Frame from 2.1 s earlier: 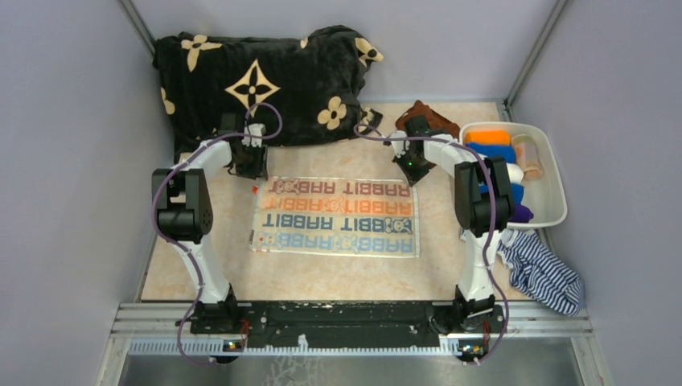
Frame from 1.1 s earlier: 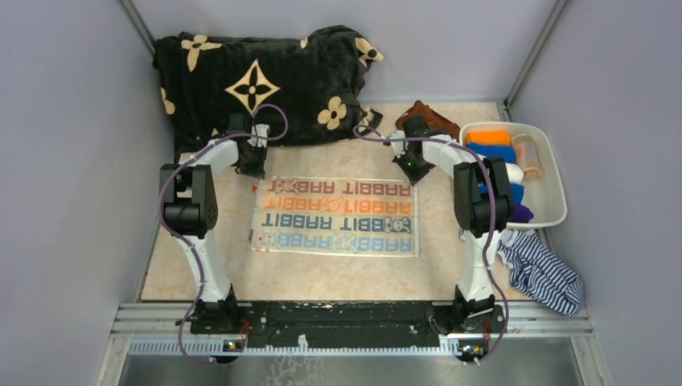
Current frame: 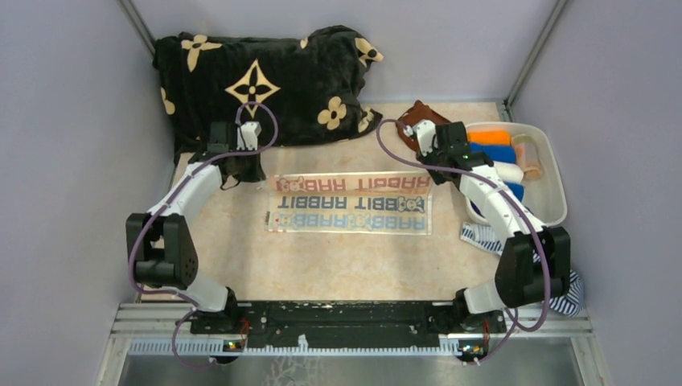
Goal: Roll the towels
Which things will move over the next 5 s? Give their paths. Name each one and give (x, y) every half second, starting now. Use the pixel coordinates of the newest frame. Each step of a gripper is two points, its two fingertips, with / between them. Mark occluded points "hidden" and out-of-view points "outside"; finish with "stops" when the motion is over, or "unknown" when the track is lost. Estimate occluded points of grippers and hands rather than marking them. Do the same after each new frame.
RABBIT-print towel: (350, 203) (348, 213) (347, 215) (347, 216) (348, 218) (349, 221) (350, 221) (350, 220) (346, 219) (342, 218) (341, 218)
robot's left gripper: (262, 176)/(262, 176) (261, 196)/(261, 196) (263, 211)/(263, 211) (261, 206)/(261, 206) (265, 228)/(265, 228) (261, 217)/(272, 213) (273, 212)/(281, 207) (277, 206)/(280, 205) (266, 203)/(277, 197) (265, 209)/(273, 205) (257, 207)/(269, 201)
robot's right gripper: (436, 173)/(436, 173) (431, 206)/(431, 205) (431, 208)/(432, 207) (433, 206)/(434, 205) (434, 213)/(435, 212) (429, 204)/(441, 197) (412, 201)/(423, 199) (418, 199)/(427, 200) (419, 193)/(428, 193) (406, 212)/(416, 212) (409, 218)/(418, 218)

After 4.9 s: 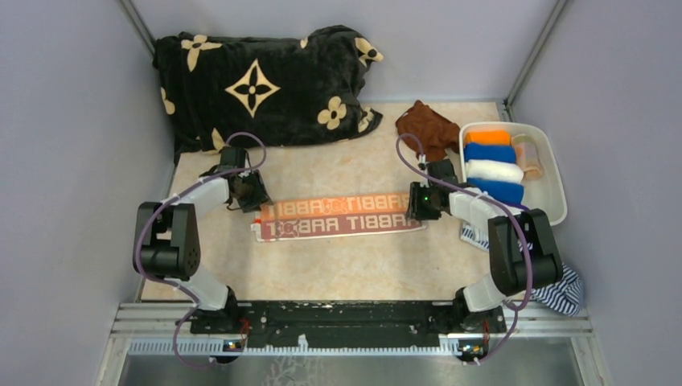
RABBIT-print towel: (340, 218) (343, 218) (345, 217) (352, 216) (359, 215) (367, 210) (350, 216) (343, 218) stops
robot's left gripper: (259, 208)/(270, 203) (245, 200)/(262, 195) (244, 206)/(263, 202) (244, 206)/(263, 202) (254, 211)/(272, 207) (283, 230)/(296, 223) (297, 231)/(304, 227) (301, 232)/(303, 231) (302, 233)/(303, 232) (300, 232)/(303, 231) (286, 227)/(297, 223)
robot's right gripper: (407, 217)/(417, 218) (418, 207)/(430, 206) (418, 210)/(428, 209) (413, 210)/(414, 210) (439, 205)/(440, 205) (423, 187)/(424, 187) (354, 203)/(355, 203) (321, 210)/(322, 210) (312, 216)/(312, 216) (301, 220)/(309, 217) (346, 200)/(360, 198)

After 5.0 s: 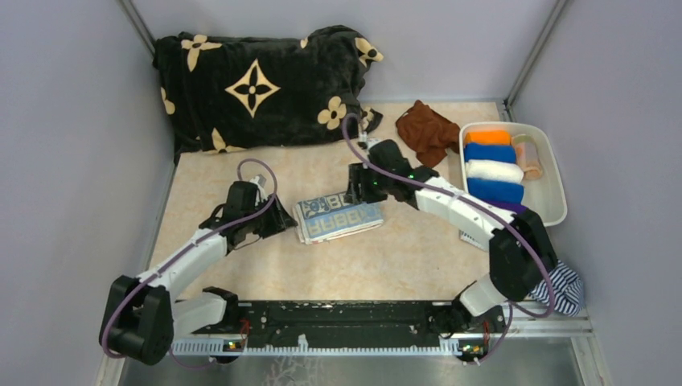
robot's left gripper: (286, 228)/(297, 223) (310, 220)/(315, 218) (299, 227)/(306, 223) (304, 215)/(309, 212) (301, 207)/(308, 202) (311, 187)/(324, 183) (291, 219)/(305, 214) (303, 208)/(307, 206) (313, 181)/(318, 180) (295, 188)/(313, 185) (275, 217)/(291, 208)
robot's right gripper: (345, 200)/(359, 198) (355, 205)/(365, 206) (364, 209)/(373, 212) (351, 187)/(359, 190) (361, 201)/(368, 204) (345, 245)/(355, 243) (355, 233)/(364, 231) (359, 241)/(364, 240) (349, 252)/(355, 250) (349, 242)/(358, 233) (337, 241)/(343, 229)

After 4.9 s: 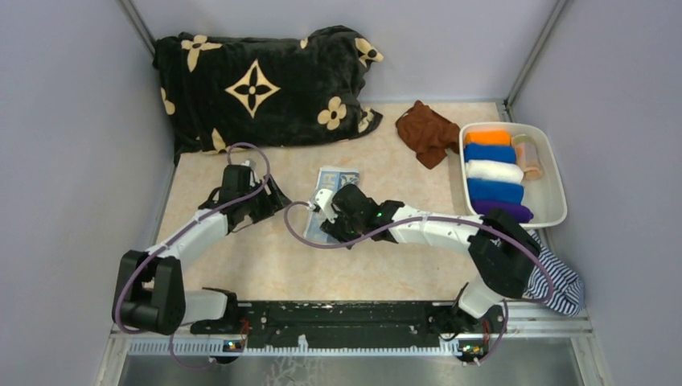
RABBIT-print towel: (334, 206) (331, 205) (328, 209) (322, 223) (323, 224) (325, 224) (326, 224) (326, 224) (328, 222) (331, 220) (332, 218)
robot's left gripper: (274, 212)/(291, 202) (279, 229)/(294, 220) (286, 242)/(298, 231) (283, 239)/(294, 228) (283, 248)/(292, 239) (285, 240)/(291, 233) (277, 238)/(290, 229) (285, 250)/(296, 241) (290, 243)/(297, 237) (292, 239)/(299, 233) (292, 237)/(300, 230)
robot's right gripper: (337, 239)/(344, 226) (337, 244)/(341, 234) (325, 248)/(325, 247) (316, 258)/(317, 257) (313, 257)/(315, 257) (312, 259)/(313, 258) (315, 256)/(316, 256) (318, 254)/(318, 254) (318, 253)/(320, 253) (315, 245)/(321, 241) (307, 252)/(313, 244)

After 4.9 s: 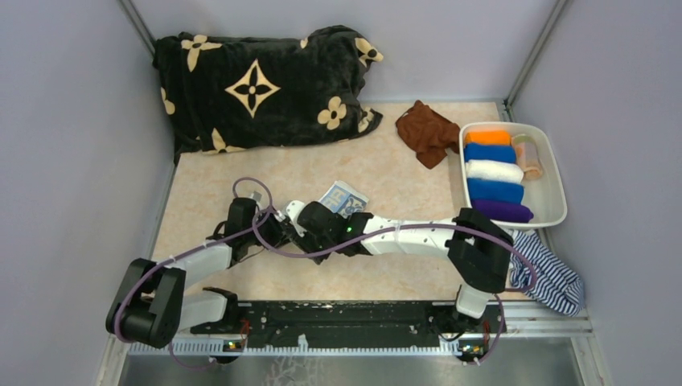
robot's right gripper: (308, 253)/(314, 246) (313, 253)/(318, 245) (318, 249)/(323, 242) (320, 246)/(321, 244) (314, 256)/(316, 255) (321, 251)/(322, 251) (323, 251)/(324, 251) (322, 243)/(330, 242) (319, 249)/(329, 239) (324, 248)/(330, 240) (320, 249)/(321, 248)

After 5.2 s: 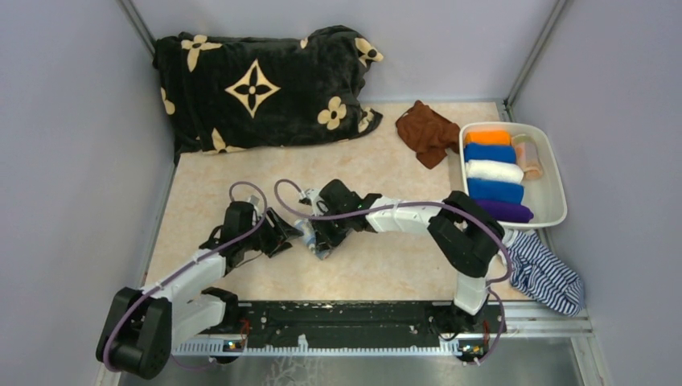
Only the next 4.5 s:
RABBIT-print towel: (327, 225) (325, 229) (326, 228) (327, 227) (326, 227) (325, 226) (318, 233) (315, 239) stops

